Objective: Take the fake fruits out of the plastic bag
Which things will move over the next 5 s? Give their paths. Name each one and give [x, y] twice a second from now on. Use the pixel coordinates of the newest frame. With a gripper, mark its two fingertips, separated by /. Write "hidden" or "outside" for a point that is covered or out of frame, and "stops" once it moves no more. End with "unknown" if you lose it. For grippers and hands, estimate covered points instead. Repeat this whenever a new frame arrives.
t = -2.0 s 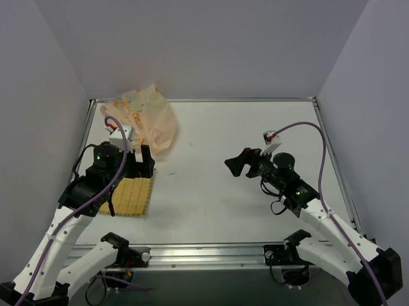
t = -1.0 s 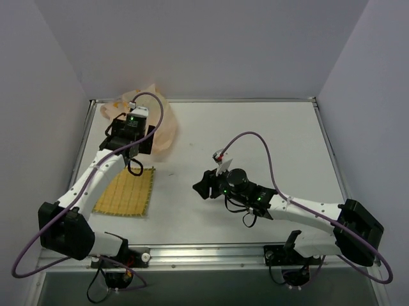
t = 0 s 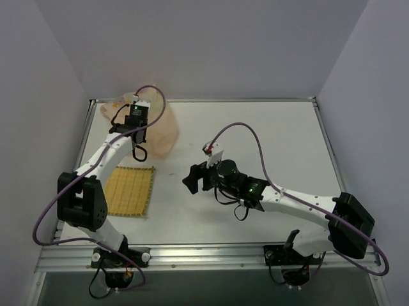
translucent peach plastic bag: [146, 122] [146, 126] [145, 128] [145, 130] [136, 137] [150, 148] [148, 147] [144, 145] [143, 145] [149, 148] [147, 148]
robot's left gripper: [137, 134]/[137, 134] [131, 125]/[131, 125] [118, 131]/[118, 131] [117, 138]/[117, 138] [105, 136]/[105, 136] [110, 145]/[110, 145] [115, 131]/[115, 131] [119, 128]/[119, 128] stops
robot's right gripper: [183, 181]/[198, 173] [160, 153]/[179, 144] [169, 147]/[181, 143] [168, 163]/[171, 162] [149, 158]/[149, 158] [193, 153]/[193, 153] [193, 124]/[193, 124] [178, 124]/[180, 123] [143, 137]/[143, 137] [144, 151]/[144, 151] [127, 152]/[127, 152]

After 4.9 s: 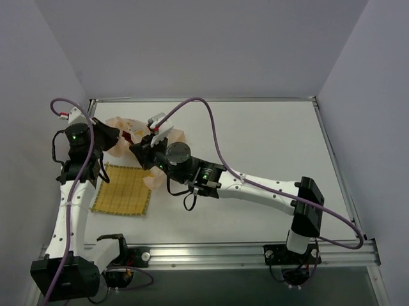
translucent peach plastic bag: [147, 148] [147, 148] [151, 140] [154, 139] [157, 139] [160, 140] [158, 142] stops
bunch of red grapes: [139, 137] [139, 137] [146, 136] [148, 136] [149, 136] [149, 136] [149, 137] [149, 138] stops
robot's left gripper: [117, 128]/[117, 128] [117, 129]/[117, 129] [128, 138]/[128, 138] [134, 139]/[134, 139] [135, 138]/[135, 138] [135, 138]/[135, 138] [135, 144]/[135, 144] [136, 148]/[136, 148] [130, 148]/[130, 148] [127, 146]/[127, 146] [128, 145]/[128, 145]
robot's right gripper: [129, 148]/[129, 148] [131, 156]/[131, 156] [166, 117]/[166, 117] [152, 138]/[155, 137] [155, 133]/[155, 133] [165, 134]/[166, 134] [155, 142]/[165, 137] [147, 145]/[163, 139] [151, 150]/[170, 142] [154, 133]/[154, 133] [148, 148]/[153, 147]

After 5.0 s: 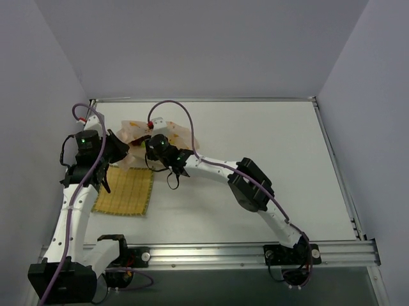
bumpy round green fruit: [148, 147] [148, 149] [148, 149] [150, 150] [151, 149] hidden hidden [153, 140] [143, 169] [138, 196] [128, 188]
robot's left gripper: [128, 145]/[128, 145] [126, 144]/[126, 144] [126, 145]/[126, 145] [127, 146]/[127, 146] [127, 146]/[127, 146] [127, 146]/[127, 146] [129, 147]/[129, 147] [130, 144]/[130, 144] [126, 133]/[126, 133] [120, 129]/[120, 129] [118, 129]/[118, 129]
robot's right gripper: [147, 148]/[153, 147] [139, 142]/[155, 140] [134, 144]/[154, 142] [154, 159]/[170, 152] [146, 146]/[165, 140] [146, 149]/[160, 145] [151, 145]/[163, 142] [148, 145]/[160, 141] [143, 169]/[154, 161] [133, 204]/[143, 195] [126, 198]/[142, 185]

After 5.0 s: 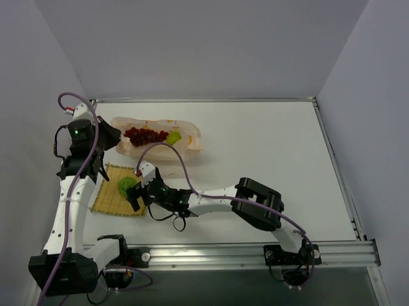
robot's left gripper: [119, 129]/[119, 129] [125, 129]/[125, 129] [130, 136]/[130, 136] [131, 136]/[131, 136] [132, 136]/[132, 136] [132, 136]/[132, 136] [132, 135]/[132, 135] [133, 135]/[133, 135] [134, 136]/[134, 136] [138, 139]/[138, 139] [141, 138]/[141, 138]
robot's right gripper: [127, 197]/[143, 184] [157, 139]/[157, 139] [165, 138]/[169, 137] [166, 143]/[182, 134] [170, 143]/[177, 139] [164, 134]/[170, 131] [160, 134]/[172, 130] [157, 138]/[175, 133] [167, 140]/[171, 139] [159, 129]/[165, 127] [156, 134]/[173, 128]

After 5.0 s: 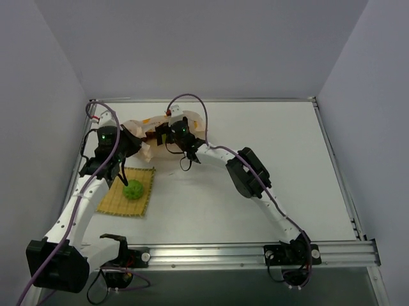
bumpy round green fruit: [133, 189] [133, 189] [133, 189] [133, 189] [133, 189] [133, 189] [133, 189] [133, 189] [133, 189] [127, 192] [119, 191]
green pear: [166, 137] [166, 135] hidden [171, 129] [172, 124] [168, 117] [160, 139] [157, 162] [149, 172] [145, 178] [136, 181]
bunch of red grapes: [153, 136] hidden hidden [164, 137] [165, 137] [167, 135] [163, 135] stops
robot's left gripper: [141, 138]/[141, 138] [143, 143]/[143, 143] [144, 144]/[144, 144] [143, 132]/[143, 132] [145, 135]/[145, 135] [146, 134]/[146, 134] [141, 125]/[141, 125] [137, 122]/[137, 122] [133, 118]/[133, 118] stops
robot's right gripper: [155, 133]/[173, 128] [158, 129]/[169, 126] [166, 135]/[177, 132] [162, 134]/[171, 130] [153, 129]/[167, 124] [162, 120]/[177, 118] [149, 132]/[162, 124] [147, 188]/[158, 178] [141, 186]/[153, 179] [139, 187]/[152, 181] [131, 188]/[144, 181]

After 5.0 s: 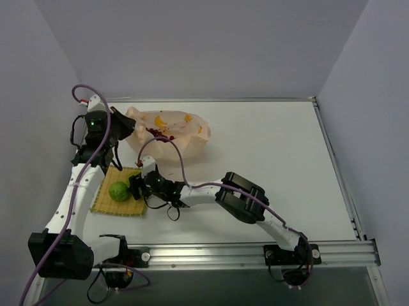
translucent peach plastic bag: [167, 134] [166, 136] [164, 142] [162, 150] [161, 151] [161, 147] [159, 144] [158, 143] [169, 148] [181, 144] [190, 137]
bunch of red grapes: [160, 136] [159, 137] [157, 139] [156, 142] [159, 144] [160, 141] [160, 140] hidden [169, 147] [168, 147] [165, 146]
robot's left gripper: [134, 119]/[134, 119] [131, 119]/[131, 119] [128, 130]/[128, 130] [129, 141]/[129, 141] [132, 150]/[132, 150] [133, 156]/[133, 156] [136, 154]/[136, 154] [137, 152]/[137, 152] [139, 158]/[139, 158] [153, 152]/[153, 152] [152, 125]/[152, 125]
robot's right gripper: [130, 188]/[143, 181] [130, 192]/[146, 180] [142, 179]/[144, 177] [154, 144]/[154, 144] [149, 146]/[151, 146] [146, 139]/[158, 135] [144, 136]/[162, 132] [151, 132]/[151, 132] [165, 139]/[165, 139] [165, 133]/[165, 133] [167, 131]/[167, 131]

